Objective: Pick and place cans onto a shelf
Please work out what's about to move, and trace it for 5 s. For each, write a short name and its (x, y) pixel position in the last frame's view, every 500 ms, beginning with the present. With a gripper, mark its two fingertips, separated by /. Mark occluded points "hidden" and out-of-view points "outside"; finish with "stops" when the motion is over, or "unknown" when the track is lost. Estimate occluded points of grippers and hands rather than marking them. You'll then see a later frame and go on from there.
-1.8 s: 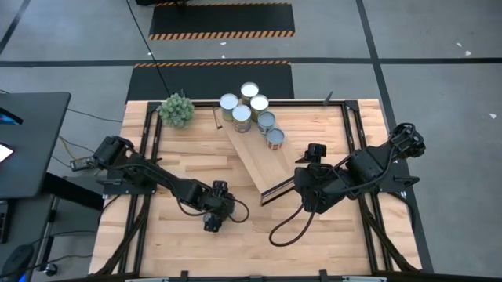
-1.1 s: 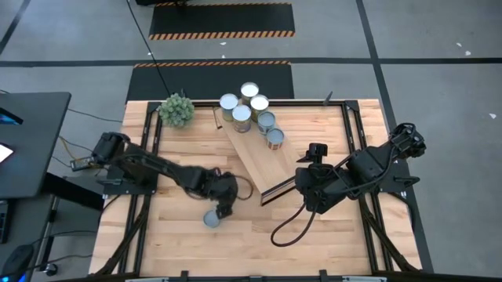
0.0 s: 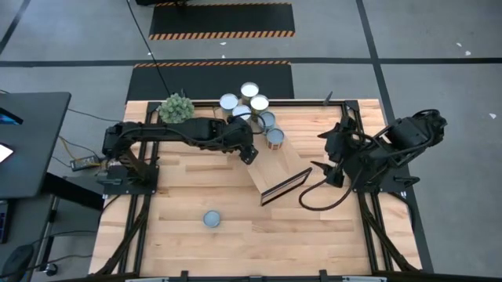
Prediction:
robot's left gripper: (239, 138)/(251, 148) (246, 139)/(257, 149) (249, 139)/(261, 152) (251, 134)/(261, 151) (258, 136)/(258, 155) (253, 127)/(255, 145) (244, 124)/(247, 141) (243, 130)/(250, 148) (234, 177)/(234, 192) (209, 208)/(211, 225) (200, 218)/(203, 236)
robot's right gripper: (311, 162)/(318, 137) (307, 167)/(314, 142) (307, 169)/(313, 144) (307, 169)/(313, 144) (306, 169)/(313, 144) (306, 169)/(313, 144) (306, 168)/(313, 144) (306, 168)/(313, 144) (305, 164)/(313, 140) (302, 167)/(308, 141) (300, 170)/(306, 145)

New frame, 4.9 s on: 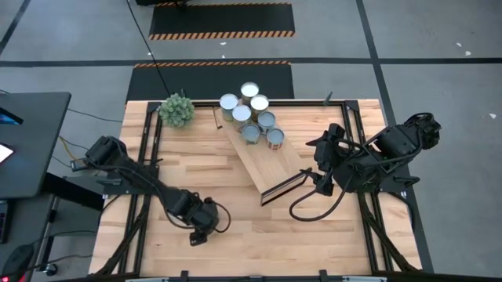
short blue can: hidden hidden (213, 213) (214, 211) (220, 203) (233, 182) (247, 161) (256, 152) stops
robot's left gripper: (200, 216)/(203, 234) (203, 211)/(208, 228) (215, 206)/(219, 223) (216, 208)/(219, 226) (215, 210)/(218, 224) (230, 188)/(235, 202) (242, 156)/(250, 169) (253, 146)/(262, 158) stops
robot's right gripper: (300, 170)/(307, 145) (300, 170)/(306, 145) (300, 170)/(306, 145) (300, 170)/(306, 145) (300, 170)/(306, 145) (298, 165)/(305, 140) (301, 159)/(309, 136) (298, 160)/(306, 136) stops

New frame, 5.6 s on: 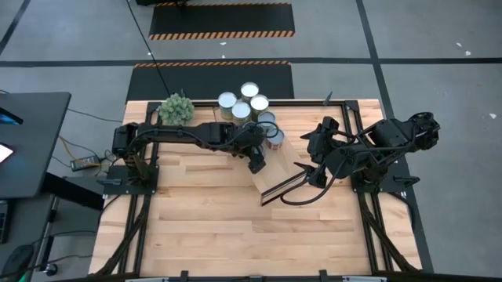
robot's left gripper: (255, 146)/(263, 159) (255, 147)/(263, 160) (252, 149)/(261, 161) (252, 147)/(263, 162) (251, 148)/(262, 164) (248, 147)/(258, 163) (246, 145)/(256, 162) (234, 150)/(243, 167) (242, 168)/(245, 188) (257, 171)/(255, 193) (256, 156)/(258, 177)

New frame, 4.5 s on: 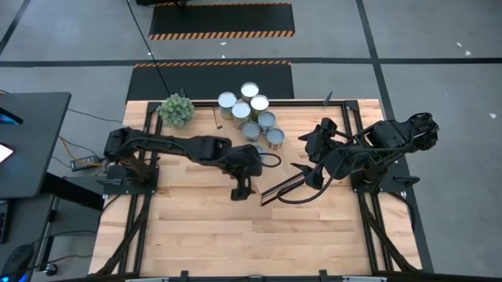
robot's left gripper: (257, 171)/(255, 193) (256, 156)/(258, 177) (253, 161)/(255, 181) (234, 144)/(239, 166) (212, 138)/(222, 157) (215, 121)/(226, 137) (217, 110)/(224, 127) (221, 108)/(228, 124) (221, 102)/(229, 119) (210, 93)/(223, 108) (209, 92)/(222, 107)
robot's right gripper: (292, 164)/(299, 139) (291, 164)/(299, 139) (293, 167)/(300, 142) (301, 168)/(307, 146) (308, 166)/(310, 146) (304, 159)/(309, 141) (299, 158)/(306, 141) (298, 153)/(306, 137) (297, 149)/(306, 135) (297, 148)/(306, 134) (286, 123)/(301, 113)

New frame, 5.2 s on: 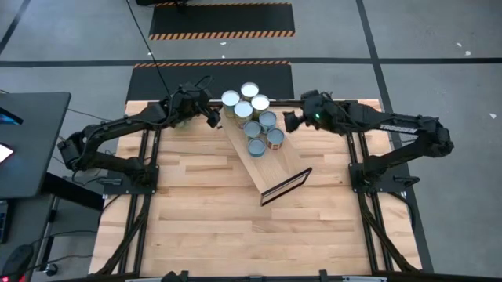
robot's left gripper: (209, 92)/(222, 106) (209, 90)/(223, 103) (208, 90)/(222, 103) (208, 90)/(222, 103) (208, 90)/(222, 102) (208, 90)/(222, 103) (208, 90)/(222, 103) (207, 92)/(221, 105) (201, 91)/(216, 104) (198, 102)/(211, 114) (192, 117)/(204, 127)
robot's right gripper: (284, 113)/(299, 106) (277, 101)/(291, 96) (266, 99)/(278, 93) (263, 100)/(275, 94) (264, 92)/(277, 86) (259, 87)/(272, 81) (257, 87)/(270, 81) (254, 88)/(265, 81) (254, 89)/(265, 82) (266, 90)/(277, 81) (286, 99)/(296, 90)

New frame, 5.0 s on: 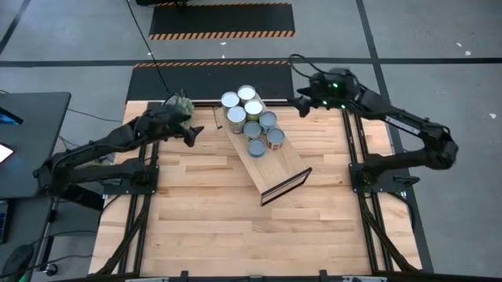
robot's left gripper: (192, 117)/(204, 127) (185, 119)/(195, 126) (175, 120)/(184, 125) (179, 127)/(187, 132) (188, 139)/(195, 143) (189, 143)/(197, 147) (186, 136)/(197, 148) stops
robot's right gripper: (286, 99)/(296, 90) (301, 105)/(307, 101) (319, 105)/(322, 102) (323, 114)/(324, 112) (326, 118)/(324, 118) (324, 120)/(322, 120) (318, 126)/(325, 118) stops

